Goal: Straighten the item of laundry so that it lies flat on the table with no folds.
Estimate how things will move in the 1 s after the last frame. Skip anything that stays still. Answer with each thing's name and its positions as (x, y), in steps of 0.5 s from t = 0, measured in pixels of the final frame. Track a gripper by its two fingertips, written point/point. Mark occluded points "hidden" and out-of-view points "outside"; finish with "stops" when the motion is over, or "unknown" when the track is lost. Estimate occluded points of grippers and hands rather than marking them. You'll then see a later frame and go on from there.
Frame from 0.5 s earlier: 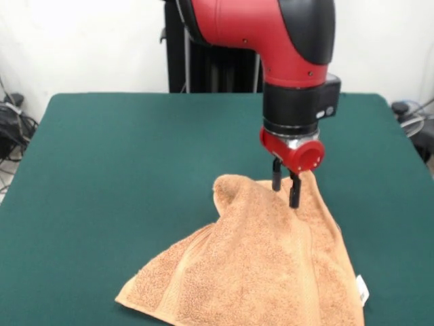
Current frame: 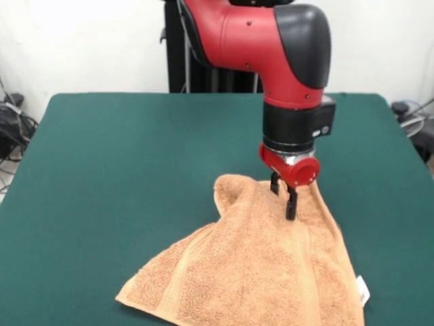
gripper: (288, 216)/(275, 204) (291, 216)/(277, 204) (296, 211)/(283, 202)

